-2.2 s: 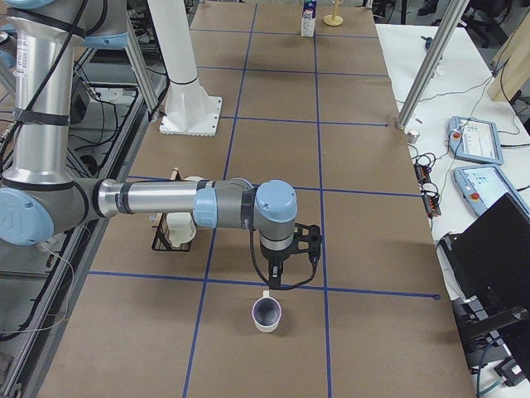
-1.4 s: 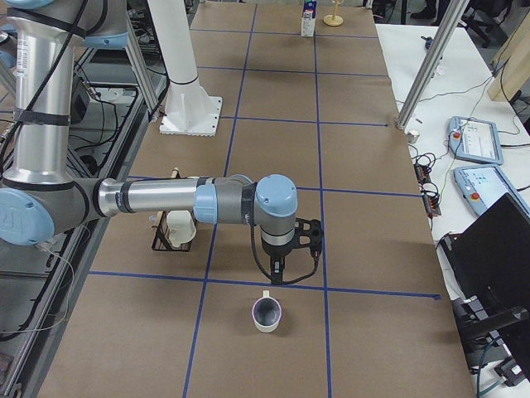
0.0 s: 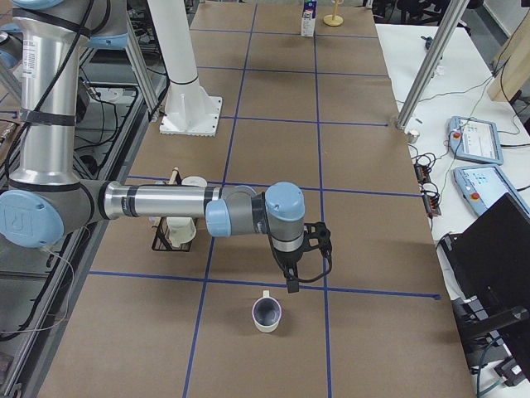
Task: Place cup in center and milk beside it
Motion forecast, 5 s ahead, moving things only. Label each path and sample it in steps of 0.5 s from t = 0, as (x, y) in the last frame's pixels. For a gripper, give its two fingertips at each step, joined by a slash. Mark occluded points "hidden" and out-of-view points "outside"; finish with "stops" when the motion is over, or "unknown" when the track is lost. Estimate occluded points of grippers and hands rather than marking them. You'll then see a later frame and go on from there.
white mug with dark interior: (267, 313) (267, 313) (267, 313) (267, 313) (266, 313) (264, 311) (271, 305) (294, 265) (324, 211) (314, 167) (295, 125)
robot's right gripper: (287, 259)/(292, 288) (285, 280)/(290, 309) (271, 275)/(277, 302) (257, 279)/(265, 302) (257, 287)/(263, 301) (259, 296)/(260, 298) (265, 293)/(266, 294) (299, 256)/(299, 257) (329, 187)/(329, 188) (319, 136)/(319, 137) (298, 113)/(297, 113)

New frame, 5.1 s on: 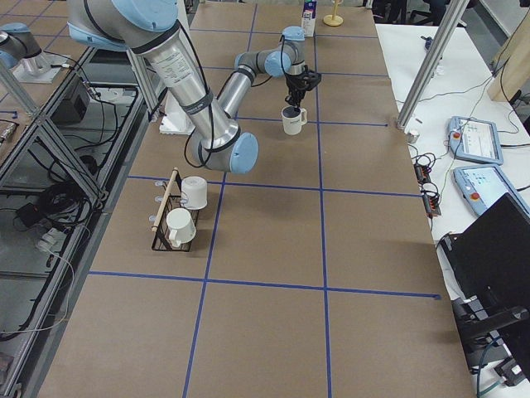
white mug with dark interior: (293, 120) (290, 116) (286, 111) stops
robot's left gripper: outside outside outside outside outside outside outside outside outside/(313, 6) (314, 4)/(313, 11) (314, 8)/(313, 13)
robot's right gripper: (297, 111)/(296, 111) (293, 103)/(292, 103) (290, 103)/(289, 103) (290, 101)/(288, 102) (306, 86)/(299, 93) (337, 113)/(334, 127) (349, 177)/(357, 197) (313, 231)/(319, 257) (304, 237)/(310, 263) stops

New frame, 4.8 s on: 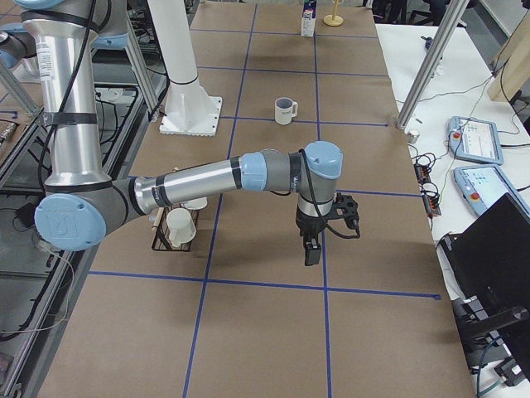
blue and white milk carton: (308, 18) (308, 19) (309, 19) (310, 20) (311, 25) (305, 43) (299, 62) (293, 78) (287, 83) (283, 87) (286, 88)
robot's left gripper: (314, 6)/(313, 12) (315, 9)/(313, 13) (314, 10)/(313, 13) (317, 6)/(316, 9) (318, 13)/(317, 15) (321, 29)/(321, 32) (308, 56)/(309, 60) (296, 69)/(297, 73) (291, 74)/(291, 79) (289, 75)/(289, 81) (290, 68)/(290, 77)
robot's right gripper: (303, 238)/(309, 264) (304, 238)/(309, 265) (304, 238)/(309, 265) (304, 238)/(309, 265) (301, 240)/(306, 267) (298, 243)/(302, 270) (298, 243)/(302, 270) stops

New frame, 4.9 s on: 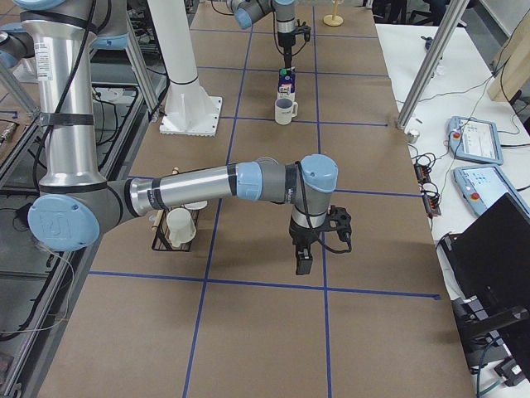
robot's left gripper: (290, 69)/(290, 78) (299, 60)/(298, 69) (317, 31)/(313, 41) (323, 1)/(318, 9) outside/(303, 3) outside/(297, 1) outside stops
robot's right gripper: (296, 246)/(300, 273) (292, 249)/(295, 276) (285, 253)/(287, 281) (282, 256)/(283, 284) (281, 256)/(283, 284) (282, 256)/(283, 284) (282, 255)/(283, 283) stops

